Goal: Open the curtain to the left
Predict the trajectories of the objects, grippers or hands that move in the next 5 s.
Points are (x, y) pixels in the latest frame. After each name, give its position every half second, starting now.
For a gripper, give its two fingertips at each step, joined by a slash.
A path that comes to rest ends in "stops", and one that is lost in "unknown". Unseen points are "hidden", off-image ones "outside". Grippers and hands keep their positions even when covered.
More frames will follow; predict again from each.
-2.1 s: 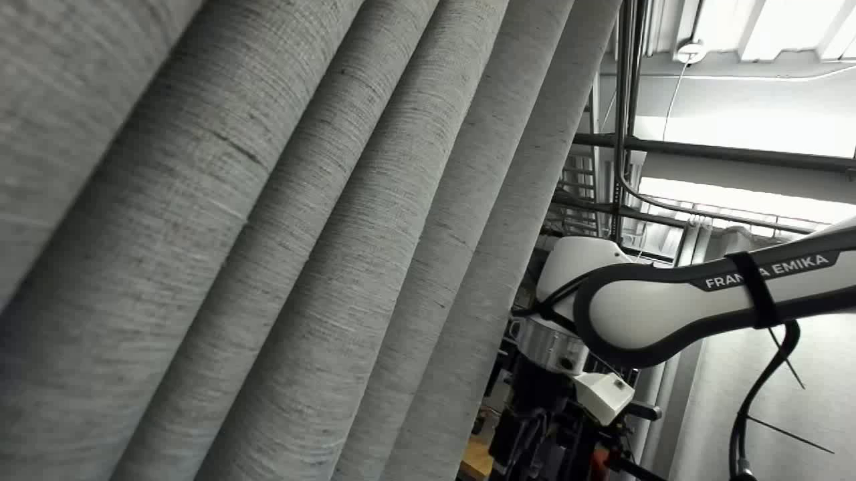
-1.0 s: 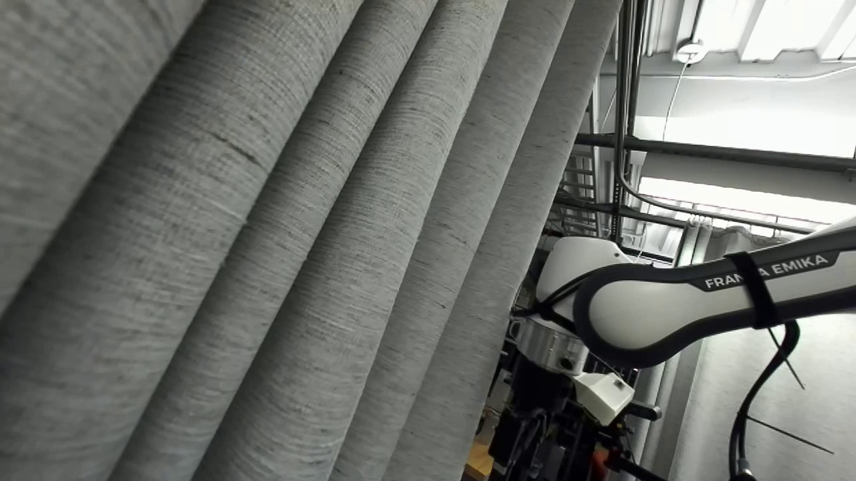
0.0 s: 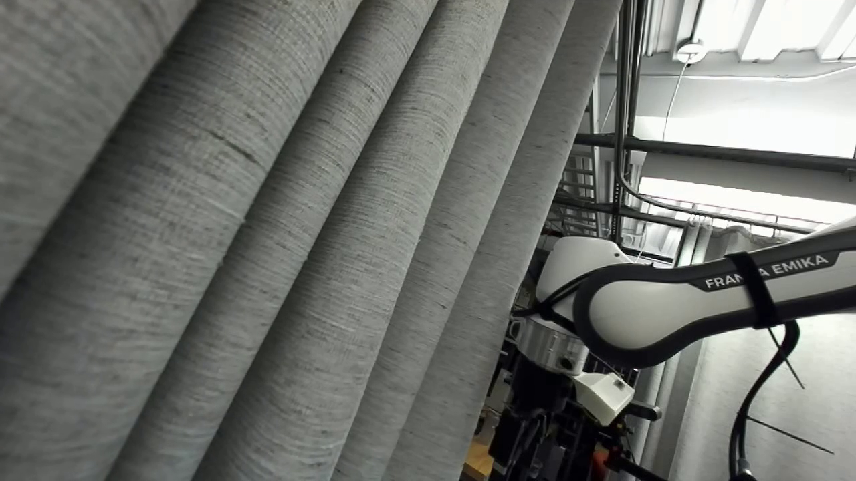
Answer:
black robot gripper: (492, 480)/(522, 480) (492, 480)/(522, 480) (492, 480)/(522, 480) (492, 480)/(522, 480) (492, 480)/(522, 480) (492, 480)/(522, 480) (490, 478)/(520, 480) (476, 460)/(510, 447) (455, 425)/(483, 440) (455, 382)/(478, 399) (455, 338)/(474, 359)

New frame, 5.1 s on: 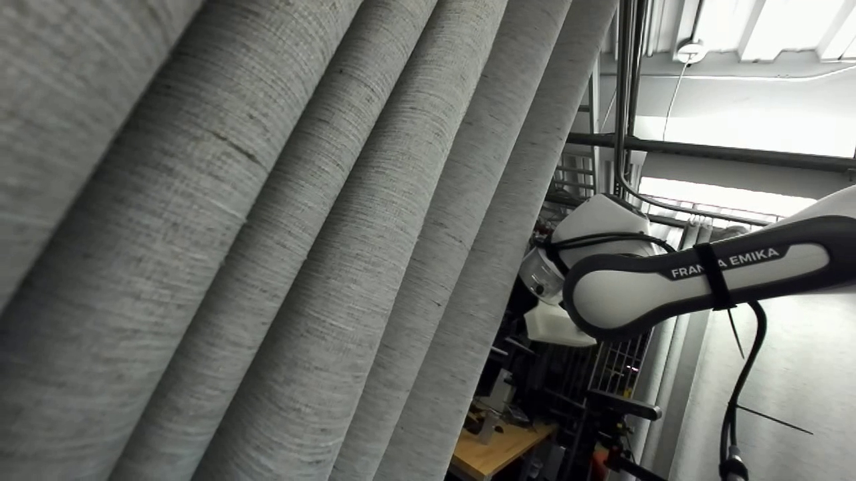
black robot gripper: (455, 333)/(473, 354) (451, 327)/(470, 348) (445, 337)/(465, 357) (449, 347)/(470, 365) (453, 349)/(474, 367) (456, 344)/(478, 363) (463, 318)/(481, 339) stops

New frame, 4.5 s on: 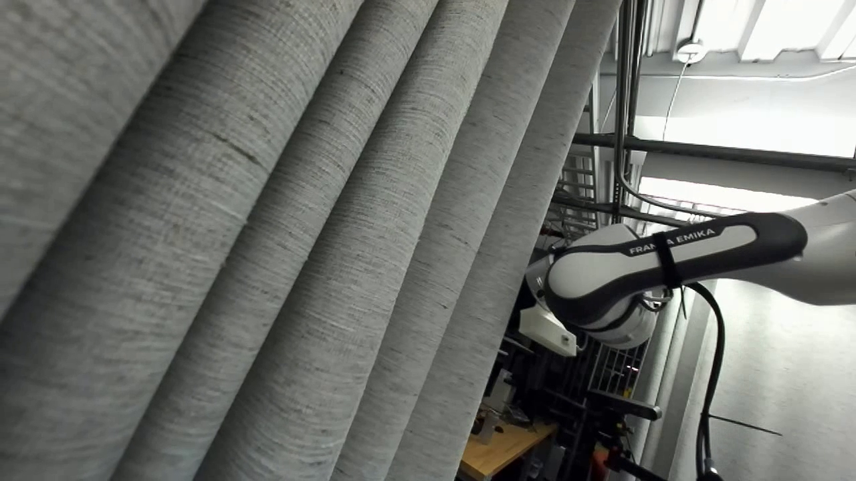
grey pleated curtain: (276, 228) (276, 228) (276, 228) (277, 228) (276, 228) (271, 228) (261, 226) (239, 226) (229, 225) (219, 225) (214, 224)
black robot gripper: (463, 318)/(479, 337) (464, 317)/(478, 334) (465, 316)/(477, 331) (462, 315)/(473, 328) (447, 313)/(458, 325) (430, 277)/(441, 291) (407, 244)/(417, 259) (350, 212)/(361, 229) (305, 156)/(315, 177) (260, 99)/(270, 122) (243, 83)/(254, 107)

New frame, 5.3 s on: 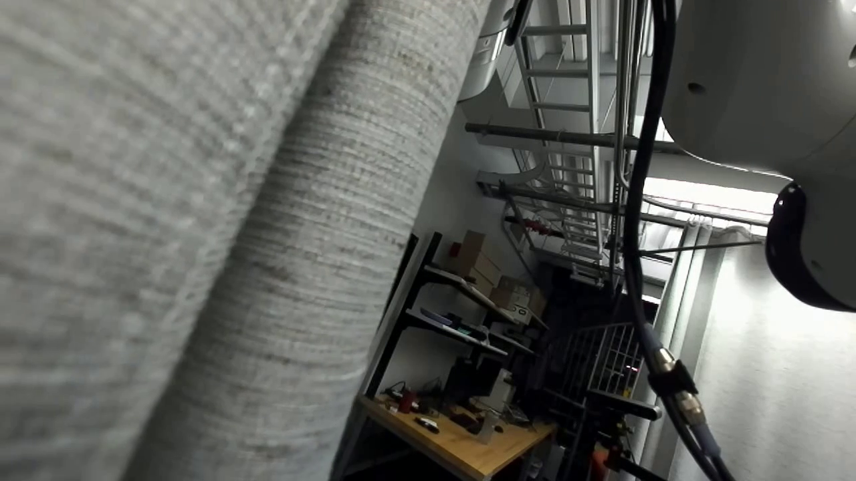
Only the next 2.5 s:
grey pleated curtain: (207, 224) (194, 223) (184, 222) stops
black robot gripper: (231, 83)/(242, 107) (208, 86)/(219, 110) (191, 88)/(202, 112) stops

